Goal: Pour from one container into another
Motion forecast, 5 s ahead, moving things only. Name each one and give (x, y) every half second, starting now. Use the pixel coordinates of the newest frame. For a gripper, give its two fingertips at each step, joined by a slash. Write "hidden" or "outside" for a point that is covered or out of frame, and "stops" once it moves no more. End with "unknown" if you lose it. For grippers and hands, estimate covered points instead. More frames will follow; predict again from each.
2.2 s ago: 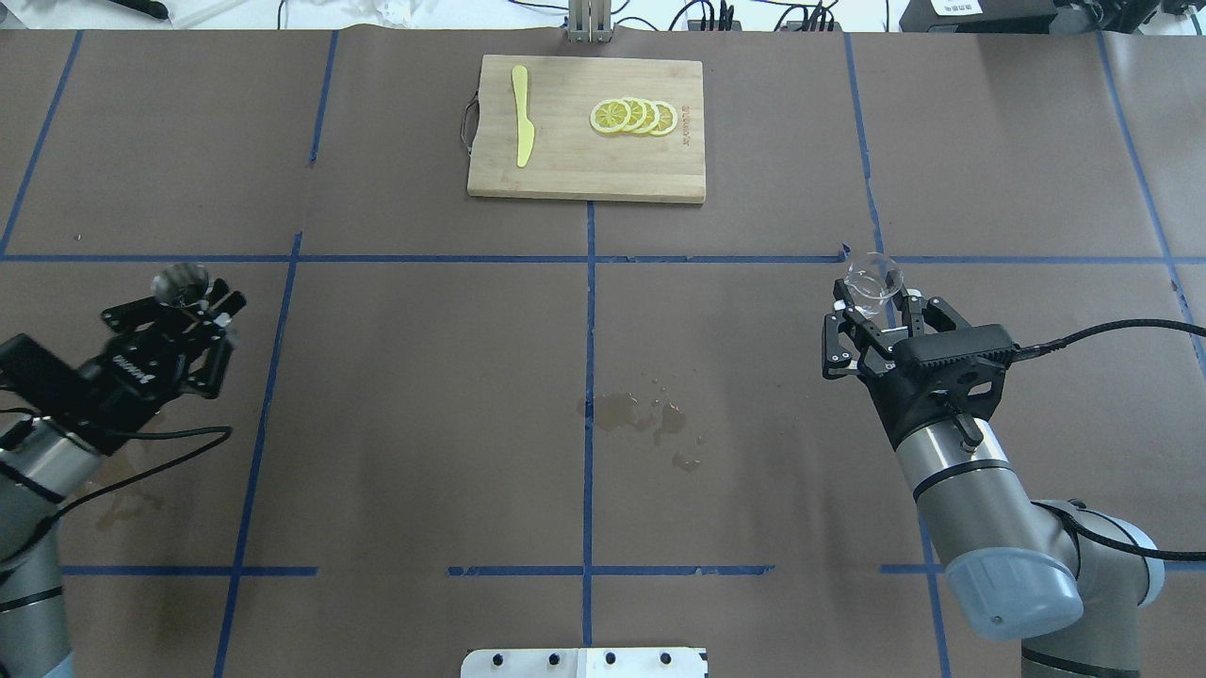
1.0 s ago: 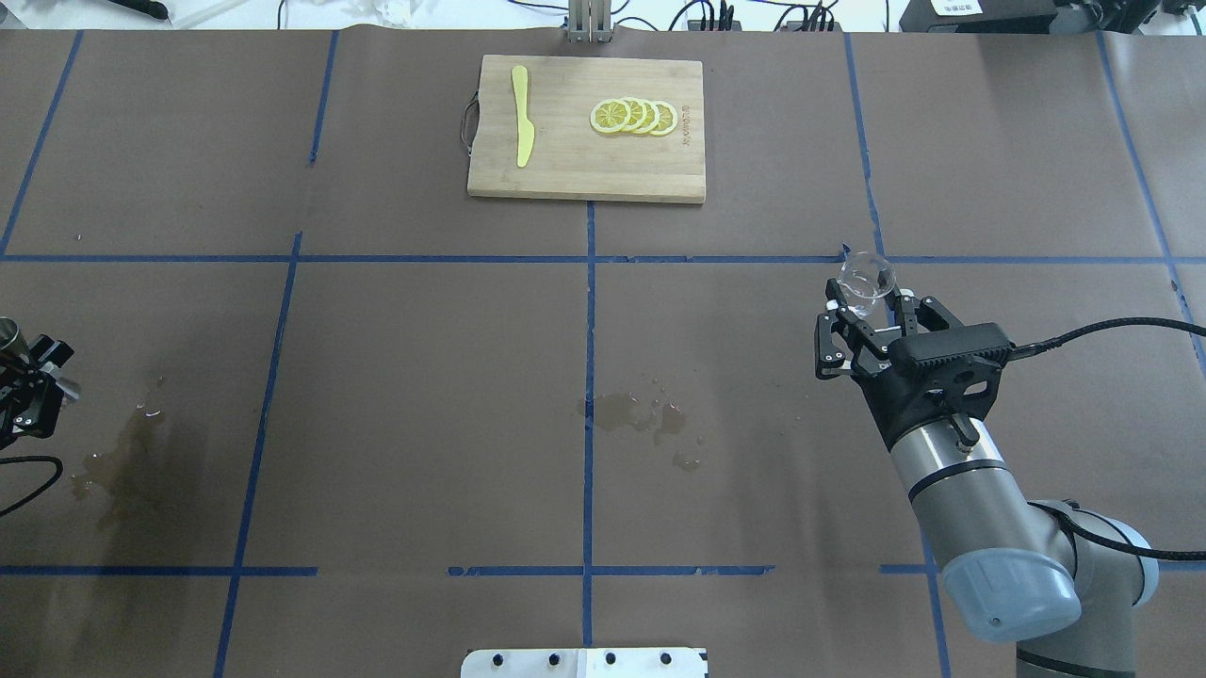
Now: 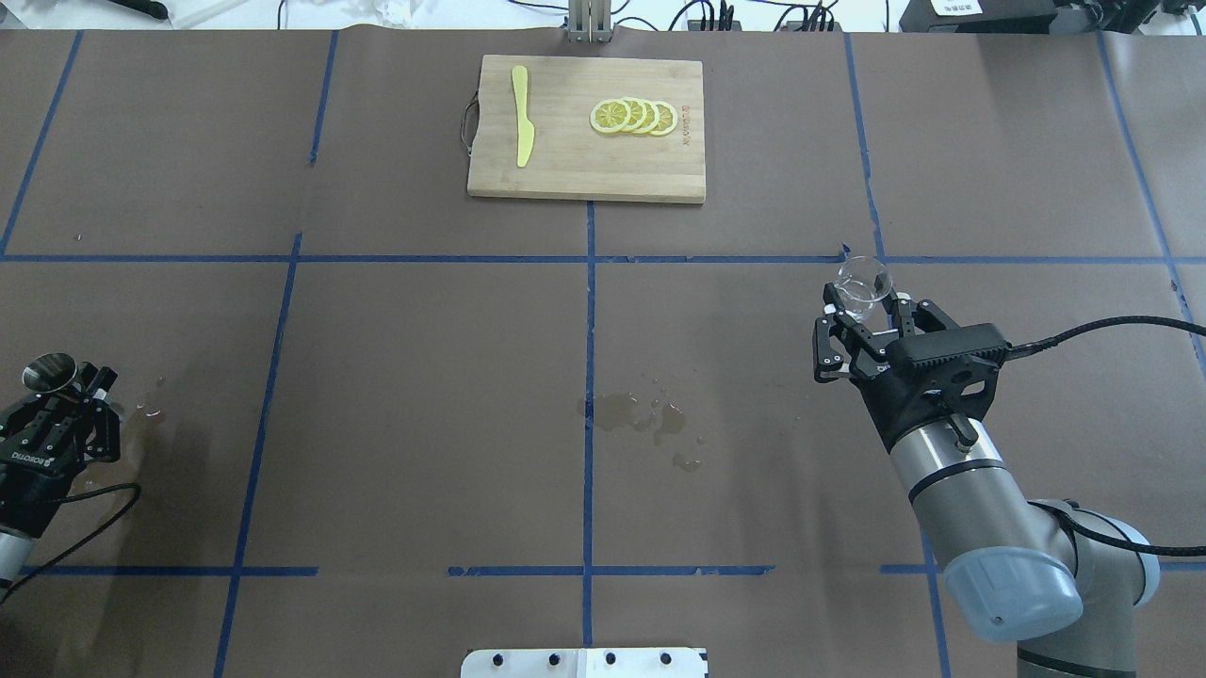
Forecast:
steel double-cone jigger: (73, 392) (50, 395) (57, 393) (65, 381) (73, 369) (85, 363) (101, 363) (114, 363) (118, 363) stops
robot's left gripper: (92, 368)/(107, 371) (62, 371)/(78, 376) (77, 372)/(93, 376) (105, 373)/(120, 379) (106, 353)/(120, 360) (109, 338)/(123, 345) (133, 342)/(147, 350) (139, 346)/(152, 353) (146, 346)/(159, 353) stops

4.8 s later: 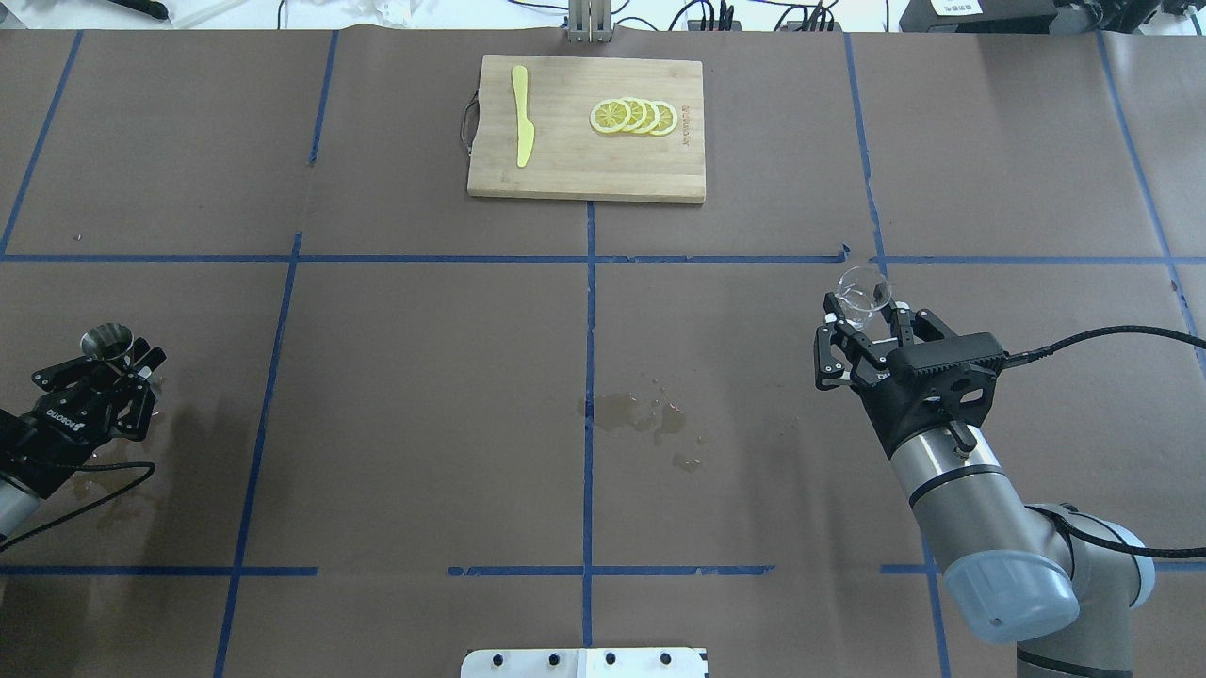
small clear glass: (861, 298) (861, 298) (860, 298) (858, 299) (857, 299) (856, 301) (856, 305) (857, 311) (858, 318) (863, 331) (868, 343)
robot's left gripper: (149, 345)/(162, 352) (144, 344)/(168, 356) (143, 343)/(168, 357) (129, 340)/(176, 365) (121, 333)/(176, 363) (100, 327)/(162, 362) (67, 285)/(131, 321) (37, 189)/(107, 225) outside/(40, 155) outside/(7, 159) outside
robot's right gripper: (830, 298)/(873, 291) (828, 299)/(872, 292) (828, 299)/(871, 292) (827, 299)/(870, 292) (825, 301)/(868, 294) (825, 302)/(868, 295) (823, 304)/(867, 297) (823, 311)/(866, 304) (829, 318)/(871, 311) (835, 331)/(873, 328) (846, 340)/(883, 337)

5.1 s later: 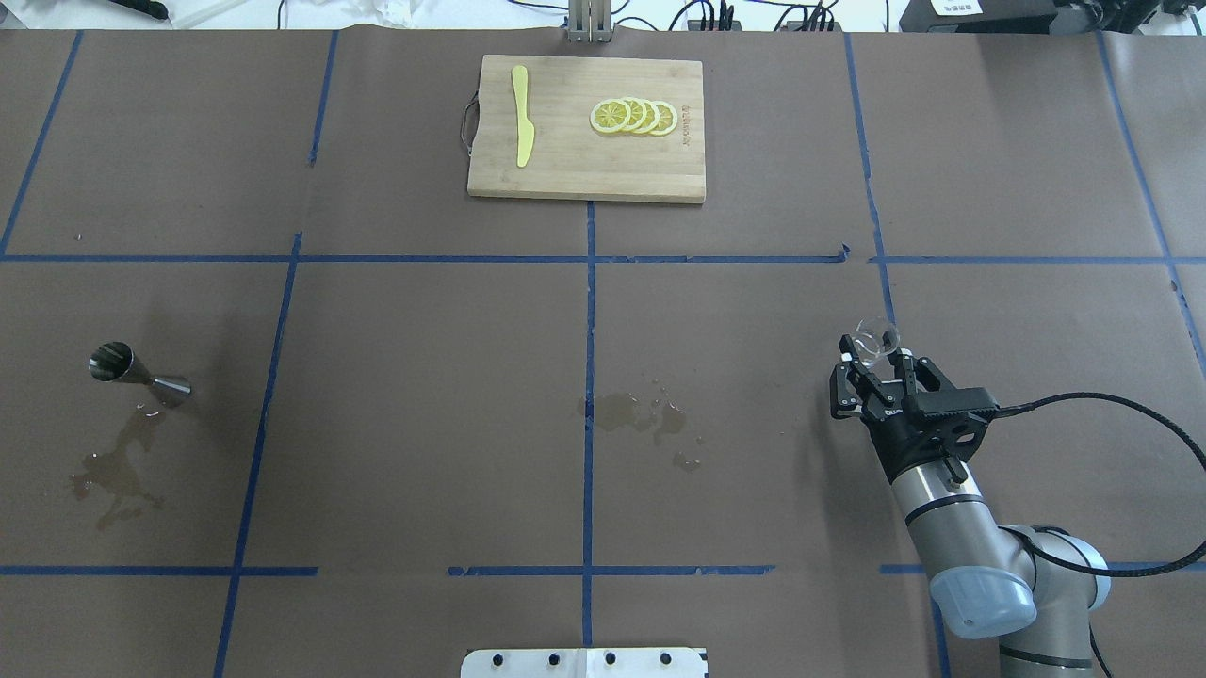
robot's right gripper: (845, 340)/(882, 337) (847, 344)/(884, 341) (852, 346)/(888, 343) (850, 346)/(886, 344) (852, 349)/(887, 346) (854, 350)/(890, 347) (849, 352)/(897, 348) (845, 354)/(903, 350) (850, 357)/(917, 352) (879, 359)/(946, 353) (912, 354)/(981, 347)

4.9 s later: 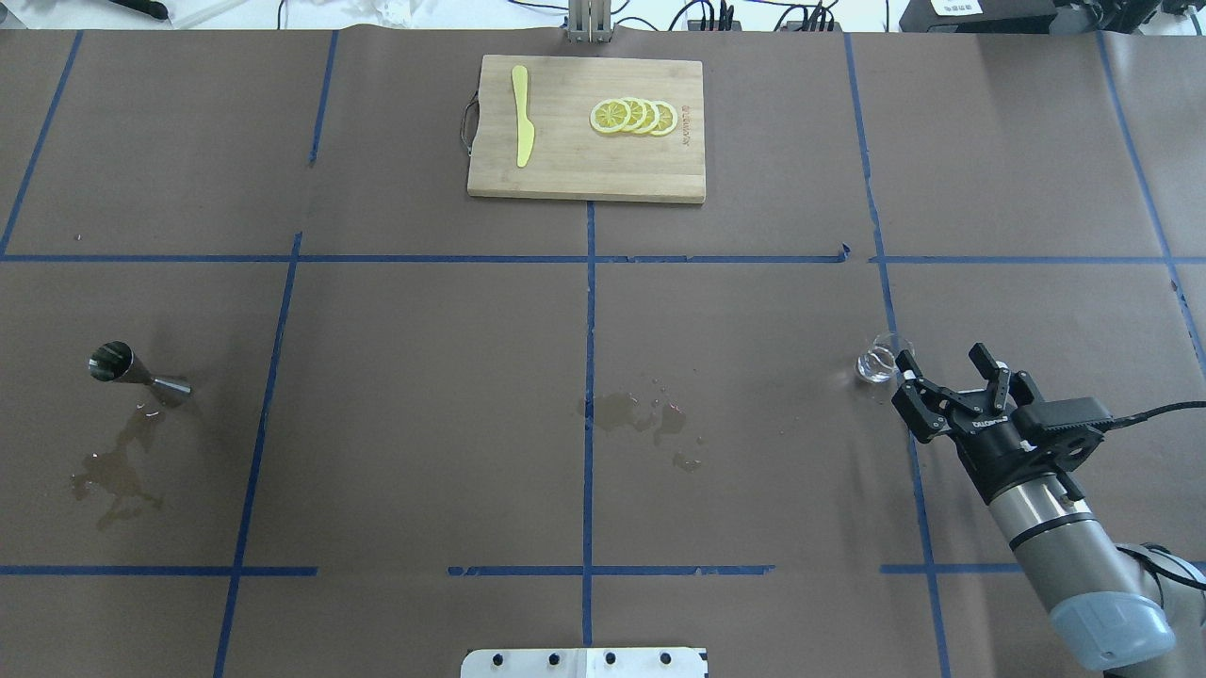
robot's right gripper: (904, 354)/(973, 348) (932, 335)/(1000, 328) (995, 268)/(1065, 258) (1107, 227)/(1174, 209) outside outside outside outside outside outside outside

